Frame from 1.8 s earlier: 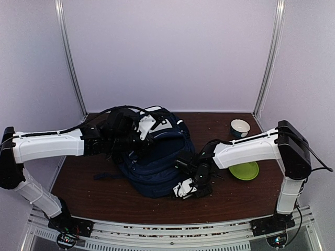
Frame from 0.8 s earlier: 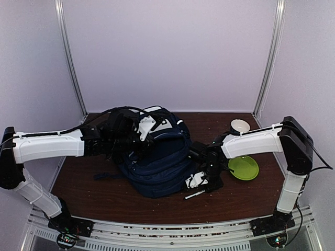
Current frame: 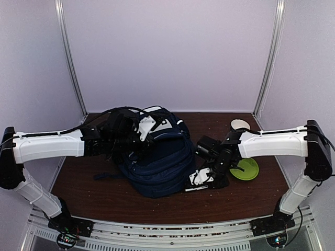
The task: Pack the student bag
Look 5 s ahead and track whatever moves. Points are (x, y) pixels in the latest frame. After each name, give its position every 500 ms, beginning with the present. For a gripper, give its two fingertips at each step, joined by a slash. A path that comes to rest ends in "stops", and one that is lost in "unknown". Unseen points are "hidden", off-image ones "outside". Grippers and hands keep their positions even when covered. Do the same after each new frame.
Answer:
white marker pen: (196, 189) (175, 156) hidden hidden hidden hidden hidden hidden hidden hidden hidden
left gripper: (154, 143)/(154, 140) (152, 140)/(152, 137) (150, 137)/(150, 134) (150, 136)/(150, 134) (152, 136)/(152, 134) (155, 136)/(155, 133) (149, 141)/(151, 135) (134, 154)/(136, 148) (128, 167)/(131, 161) (133, 174)/(136, 169) (138, 172)/(139, 169)
right gripper: (204, 189)/(203, 186) (182, 159)/(181, 155) (158, 156)/(158, 153) (147, 158)/(147, 155) (148, 158)/(148, 154) (152, 157)/(152, 153) (172, 165)/(171, 160) (190, 176)/(188, 170) (198, 176)/(195, 170) (195, 172)/(194, 169) (195, 171)/(193, 168)

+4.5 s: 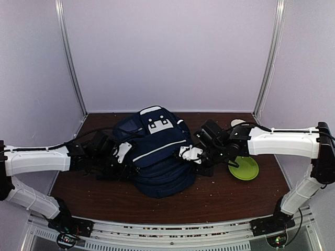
navy blue backpack: (155, 152) (156, 152) (158, 151) (160, 151) (161, 151) (163, 150) (166, 150) (167, 150) (167, 147) (167, 144) (167, 143)
left gripper: (133, 174)/(136, 170) (138, 171)/(139, 169) (148, 174)/(149, 172) (154, 179)/(156, 177) (158, 184)/(160, 181) (167, 178)/(168, 176) (179, 176)/(180, 174) (164, 167)/(168, 161) (157, 169)/(160, 164) (152, 169)/(155, 166) (152, 166)/(154, 163)
right gripper: (195, 172)/(194, 169) (195, 171)/(193, 168) (194, 171)/(192, 169) (194, 171)/(192, 168) (195, 167)/(194, 164) (199, 161)/(197, 159) (203, 167)/(201, 164) (211, 169)/(209, 166) (208, 160)/(206, 157) (208, 150)/(207, 147) (211, 150)/(211, 145)

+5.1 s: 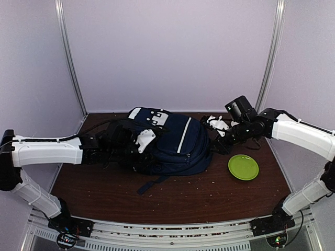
left gripper: (152, 166)/(154, 162) (147, 164)/(148, 162) (148, 165)/(149, 163) (148, 165)/(150, 163) (150, 165)/(151, 163) (162, 164)/(163, 161) (168, 163)/(169, 160) (173, 161)/(174, 158) (180, 160)/(182, 157) (184, 162)/(186, 159) (182, 164)/(184, 160)
right gripper: (210, 152)/(210, 145) (191, 167)/(188, 159) (187, 164)/(185, 159) (185, 162)/(183, 159) (190, 158)/(189, 156) (195, 155)/(194, 153) (195, 155)/(194, 153) (197, 154)/(195, 151) (200, 153)/(199, 151) (202, 154)/(201, 152) (203, 152)/(202, 149)

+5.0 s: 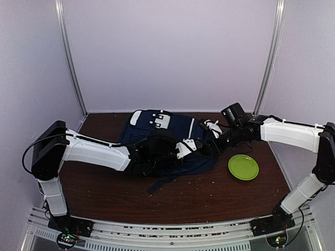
navy blue backpack: (167, 144) (164, 148) (160, 151) (160, 152) (160, 152) (159, 153) (157, 154) (157, 155) (159, 155) (158, 155) (155, 155)
left gripper: (182, 164)/(184, 161) (163, 172)/(165, 169) (145, 174)/(148, 171) (154, 173)/(157, 168) (179, 170)/(182, 165) (167, 171)/(170, 166) (154, 171)/(157, 168) (147, 171)/(149, 167) (173, 167)/(176, 162) (179, 168)/(181, 165) (169, 166)/(172, 164)
right gripper: (203, 152)/(202, 149) (204, 146)/(203, 144) (201, 154)/(200, 152) (199, 157)/(198, 155) (199, 157)/(198, 155) (198, 154)/(198, 152) (198, 151)/(198, 149) (199, 157)/(199, 154) (200, 158)/(199, 155) (198, 156)/(197, 153) (193, 147)/(192, 144)

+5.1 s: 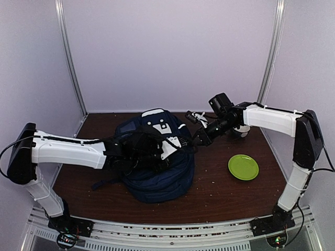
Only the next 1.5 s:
left gripper: (167, 166)/(170, 164) (162, 168)/(166, 162) (115, 131)/(120, 117) (100, 124)/(104, 109)
right gripper: (192, 145)/(191, 142) (206, 133)/(205, 129) (247, 115)/(239, 103) (262, 109)/(258, 93)

